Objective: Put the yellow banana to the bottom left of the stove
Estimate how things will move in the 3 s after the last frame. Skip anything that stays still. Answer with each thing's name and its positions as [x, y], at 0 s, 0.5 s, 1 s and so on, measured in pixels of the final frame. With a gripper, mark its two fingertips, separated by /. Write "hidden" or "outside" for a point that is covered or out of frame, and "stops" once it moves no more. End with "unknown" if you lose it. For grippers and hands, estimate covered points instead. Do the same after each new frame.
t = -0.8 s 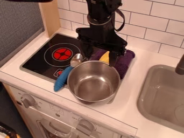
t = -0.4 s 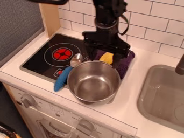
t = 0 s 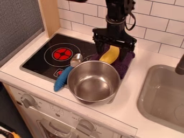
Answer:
yellow banana: [110, 56] [109, 56] [100, 49] [73, 40] [38, 57] [31, 64] [29, 68]
black robot gripper: [100, 54]/[121, 61] [101, 58]/[118, 64] [93, 53]/[106, 58] [67, 42]/[79, 47] [30, 62]/[41, 68] [23, 69]/[34, 75] [19, 73]/[33, 79]

